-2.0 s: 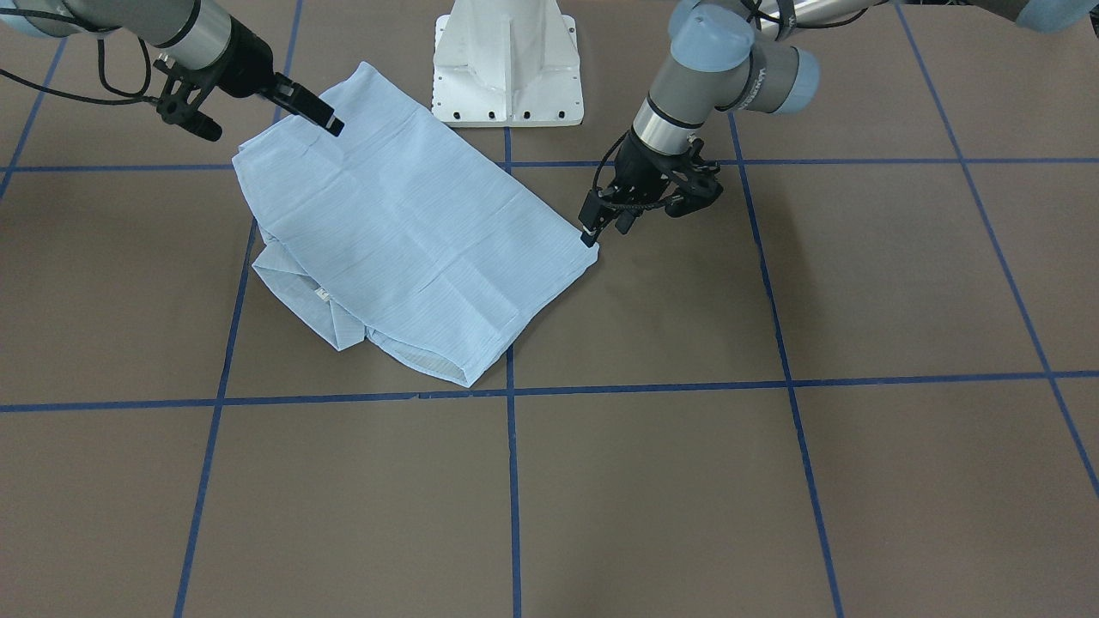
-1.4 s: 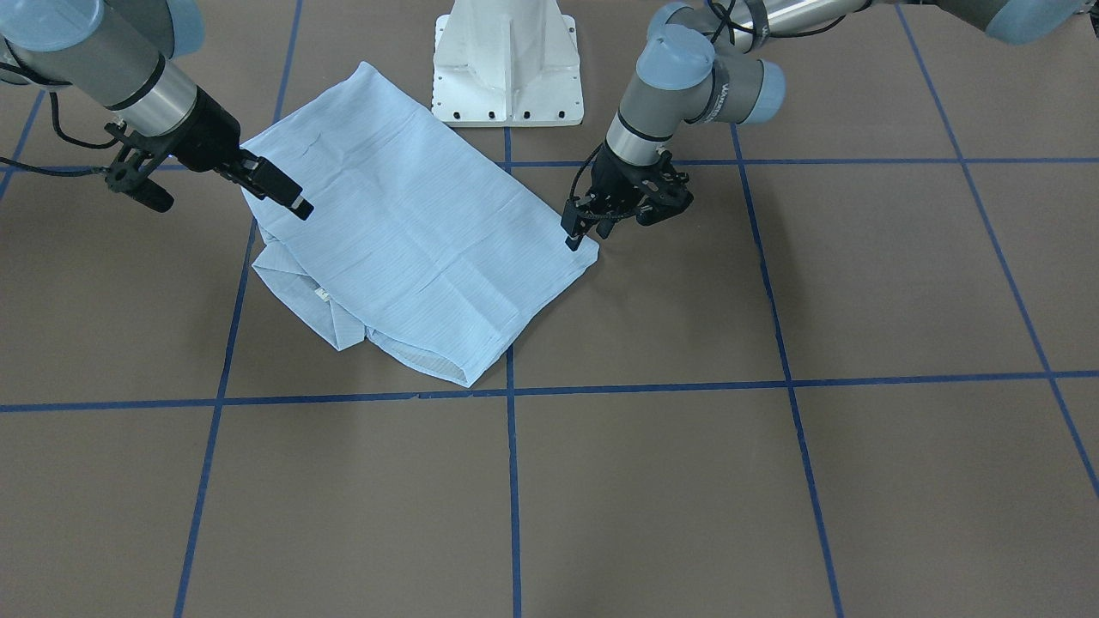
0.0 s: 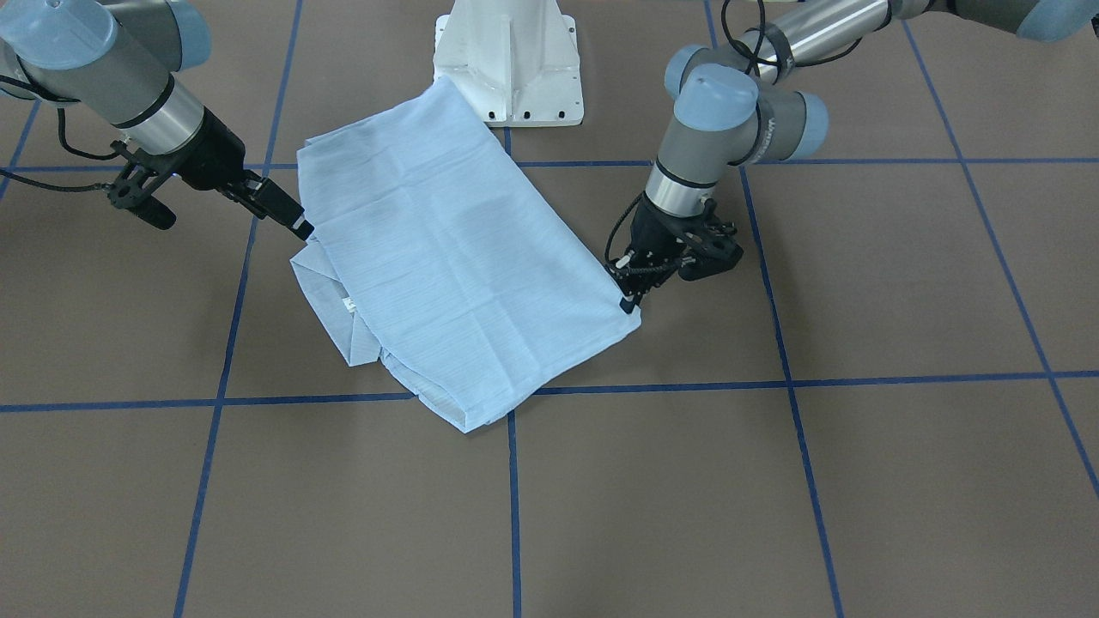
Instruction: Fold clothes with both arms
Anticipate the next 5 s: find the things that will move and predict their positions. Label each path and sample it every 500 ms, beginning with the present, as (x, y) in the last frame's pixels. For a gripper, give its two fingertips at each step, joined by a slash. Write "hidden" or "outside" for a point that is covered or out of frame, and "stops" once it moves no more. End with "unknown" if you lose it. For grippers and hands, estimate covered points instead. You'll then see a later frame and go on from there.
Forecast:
light blue shirt: (450, 261) (475, 287) (499, 314) (524, 340) stops
robot's left gripper: (626, 314)/(626, 314) (665, 460)/(664, 461) (708, 432)/(668, 442) (757, 358)/(710, 365) (762, 347)/(716, 355) stops
robot's right gripper: (309, 235)/(269, 217) (322, 233)/(282, 215) (392, 214)/(352, 198) (453, 197)/(418, 172) (461, 206)/(434, 178) (460, 206)/(433, 177) (458, 203)/(432, 175) (454, 200)/(437, 180) (449, 185)/(448, 185) (447, 184)/(438, 175) (452, 189)/(429, 164)

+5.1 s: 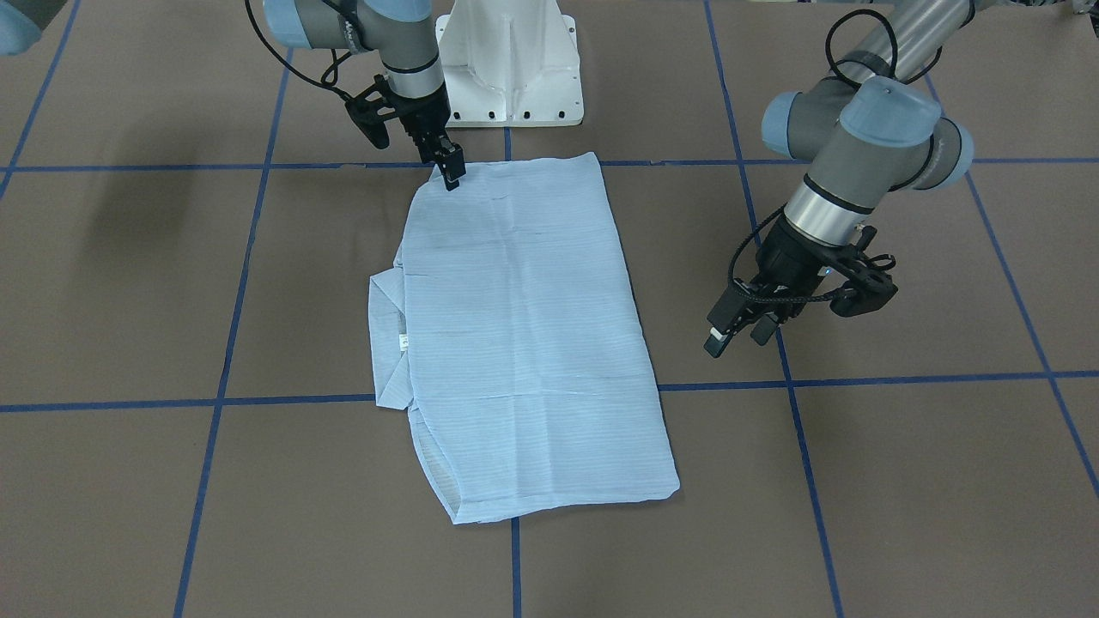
robot's left gripper: (754, 344)/(711, 354) (753, 344)/(710, 354) (753, 344)/(710, 354) (753, 343)/(710, 353) (696, 299)/(658, 309) (634, 200)/(604, 211) (610, 161)/(583, 174) (597, 156)/(577, 167) (589, 163)/(584, 166) (583, 155)/(582, 155) (569, 84)/(568, 84)
robot's right gripper: (452, 189)/(429, 165) (450, 192)/(430, 170) (447, 189)/(434, 176) (443, 183)/(442, 182) (443, 179)/(443, 178) (441, 175)/(440, 175) (441, 174)/(440, 174) (441, 174)/(440, 174) (442, 174)/(441, 174) (442, 171)/(442, 171) (428, 140)/(428, 140)

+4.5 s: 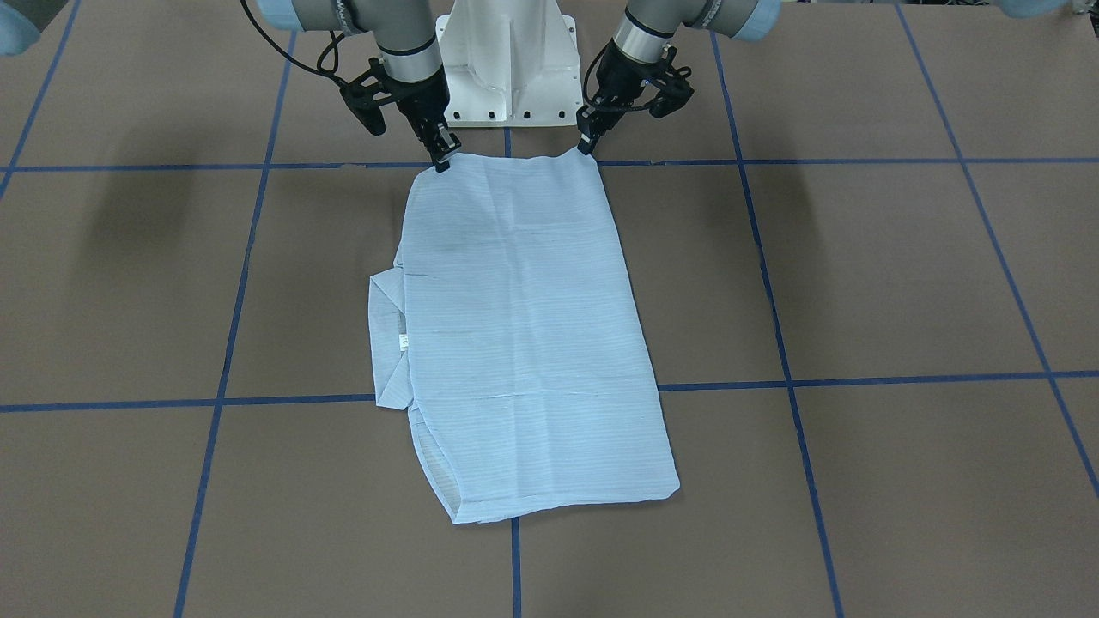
light blue shirt: (524, 340) (524, 343) (525, 346) (525, 348) (529, 358) (532, 367) stops
robot's left gripper: (582, 154)/(582, 154) (569, 83)/(568, 83) (597, 126)/(597, 126) (633, 228)/(633, 228) (664, 341)/(663, 341) (687, 413)/(686, 414) (718, 443)/(698, 454) (740, 424)/(696, 441) (832, 369)/(778, 364) (1022, 329)/(953, 308) outside
robot's right gripper: (442, 171)/(442, 170) (428, 140)/(427, 139) (424, 168)/(423, 167) (436, 260)/(436, 259) (461, 362)/(460, 361) (479, 427)/(478, 426) (490, 483)/(474, 468) (463, 517)/(407, 476) (276, 494)/(207, 471) outside outside

